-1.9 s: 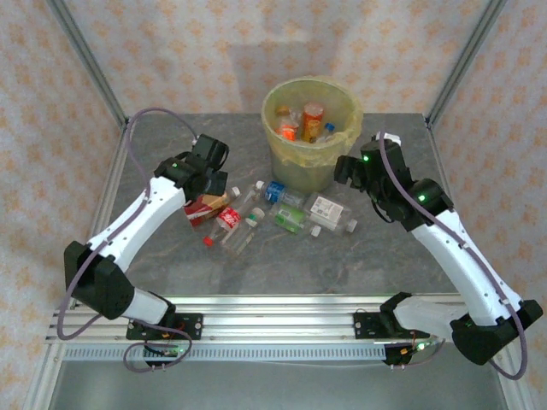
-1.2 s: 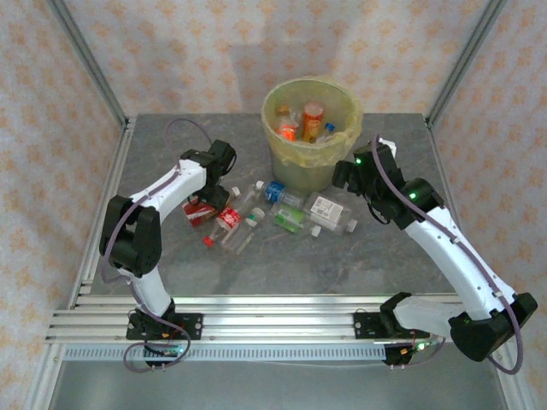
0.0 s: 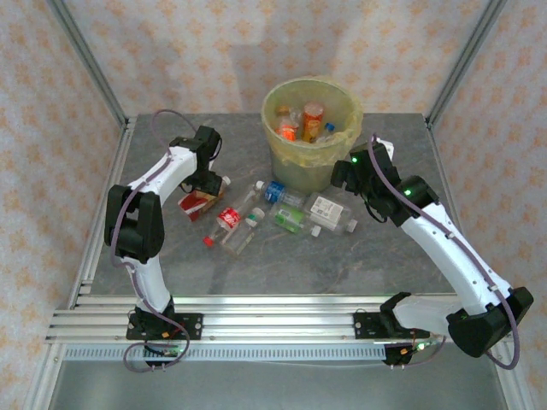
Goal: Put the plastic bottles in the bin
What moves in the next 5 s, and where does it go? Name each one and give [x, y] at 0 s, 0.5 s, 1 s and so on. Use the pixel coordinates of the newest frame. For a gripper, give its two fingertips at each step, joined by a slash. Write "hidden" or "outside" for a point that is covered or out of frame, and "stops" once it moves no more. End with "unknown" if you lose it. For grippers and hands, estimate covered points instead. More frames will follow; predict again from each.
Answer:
red and gold label tea bottle: [202, 199] [202, 199] [198, 199] [195, 192] [202, 155] [241, 96] [282, 65] [311, 71] [317, 80] [319, 88] [321, 101]
left gripper: [202, 182]/[217, 193] [205, 178]/[225, 189] [196, 182]/[218, 193] [188, 181]/[212, 189] [193, 149]/[218, 153] [228, 100]/[256, 101] [267, 74]/[296, 70] [297, 79]/[325, 76] [305, 87]/[332, 82] [308, 91]/[335, 85] [310, 100]/[338, 93]
right gripper: [333, 178]/[355, 179] [330, 178]/[351, 179] [330, 178]/[352, 179] [333, 178]/[354, 180] [342, 180]/[363, 183] [344, 186]/[365, 188] [346, 189]/[367, 191] [355, 191]/[375, 194] [357, 193]/[377, 196] stops

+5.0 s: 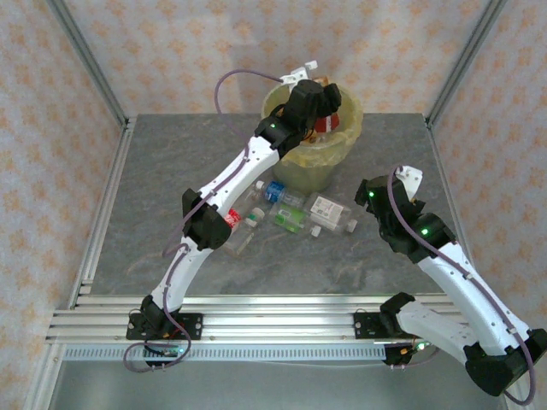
red and gold label tea bottle: [321, 101] [321, 107] [320, 110] [320, 112] [315, 114] [309, 118] stops
left gripper: [310, 100]/[338, 93] [309, 101]/[338, 97] [303, 89]/[331, 85] [301, 88]/[327, 85] [288, 98]/[319, 102] [288, 99]/[319, 97] [256, 122]/[287, 118] [216, 151]/[247, 148] [194, 170]/[221, 169] [178, 187]/[200, 187] [175, 188]/[197, 188]
right gripper: [357, 196]/[377, 198] [357, 196]/[377, 198] [357, 196]/[377, 198] [357, 196]/[376, 198] [354, 196]/[375, 198] [352, 196]/[373, 199] [340, 204]/[360, 205] [324, 213]/[345, 212] [300, 221]/[320, 214] [273, 228]/[293, 215] [269, 230]/[289, 216]

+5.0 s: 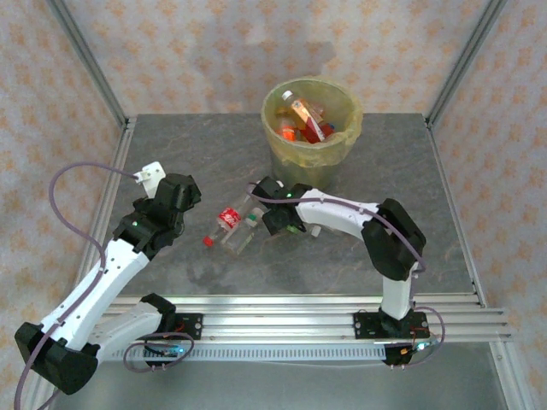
lime green label bottle: [294, 220] [289, 226] [287, 228] [286, 229] [285, 231] [292, 169] [300, 108] [294, 115] [295, 134] stops
left gripper: [175, 188]/[197, 188] [175, 188]/[197, 188] [175, 188]/[197, 188] [175, 188]/[197, 188] [175, 188]/[197, 188] [174, 188]/[195, 188] [172, 188]/[193, 188] [173, 188]/[194, 188] [175, 188]/[197, 188] [181, 188]/[207, 188] [215, 214]/[238, 221]
right gripper: [269, 230]/[289, 216] [272, 230]/[289, 218] [273, 231]/[289, 220] [274, 232]/[289, 222] [274, 233]/[290, 224] [282, 170]/[300, 163] [291, 108]/[311, 102] [281, 112]/[303, 108] [273, 120]/[303, 113] [280, 114]/[310, 109] [311, 145]/[339, 143]

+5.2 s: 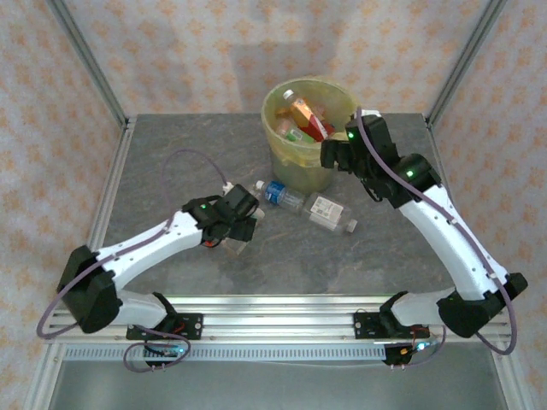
clear bottle with dark green neck band: [242, 233] [243, 233] [244, 232] [250, 233] [250, 233] [244, 211] [276, 133] [315, 86] [321, 104] [329, 113] [330, 114]
left gripper: [228, 224]/[250, 235] [232, 230]/[255, 243] [236, 236]/[259, 250] [242, 239]/[265, 251] [241, 240]/[260, 248] [233, 229]/[253, 234] [266, 159]/[291, 159] [309, 107]/[333, 101] [316, 112]/[340, 103] [314, 108]/[344, 97] [289, 100]/[319, 89]
right gripper: [324, 157]/[350, 157] [325, 158]/[351, 158] [327, 159]/[352, 160] [326, 160]/[351, 161] [326, 164]/[350, 165] [329, 163]/[353, 165] [342, 162]/[365, 166] [352, 162]/[375, 167] [351, 164]/[374, 168] [346, 164]/[369, 168] [336, 175]/[359, 177]

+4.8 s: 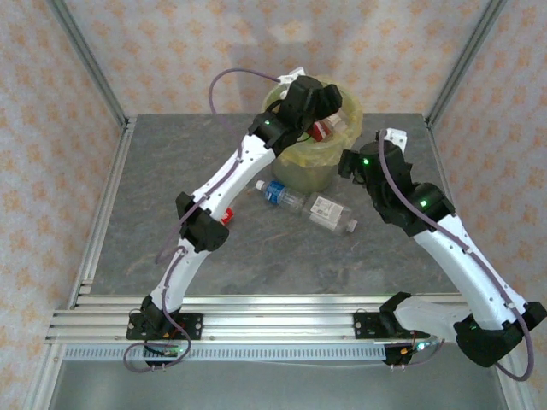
blue label water bottle: [282, 196] [282, 196] hidden hidden hidden hidden [271, 201] [275, 187] [286, 139] [297, 105] [309, 97]
left gripper: [309, 102]/[338, 93] [259, 96]/[289, 82] [222, 125]/[247, 115] [185, 155]/[205, 148] [162, 173]/[179, 167] [162, 173]/[180, 168] [163, 173]/[181, 169] [163, 173]/[182, 169] [164, 173]/[183, 169] [167, 169]/[186, 167] [170, 164]/[190, 163]
right gripper: [341, 166]/[364, 169] [329, 190]/[351, 190] [303, 199]/[325, 193] [276, 207]/[298, 197] [259, 214]/[280, 200] [261, 214]/[281, 203] [263, 215]/[281, 206] [269, 203]/[286, 195] [278, 161]/[298, 156] [287, 126]/[309, 122] [298, 110]/[320, 106]

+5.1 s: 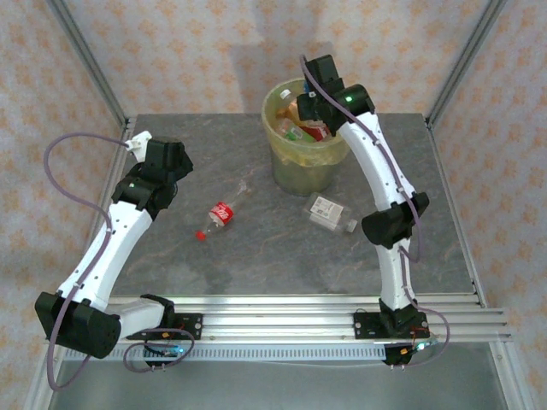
right gripper: [302, 111]/[324, 108] [304, 115]/[327, 112] [306, 117]/[328, 113] [304, 115]/[327, 111] [303, 114]/[325, 109] [301, 117]/[325, 112] [298, 109]/[329, 106] [306, 104]/[334, 103] [308, 115]/[330, 114] [309, 126]/[326, 125] [309, 109]/[326, 109]

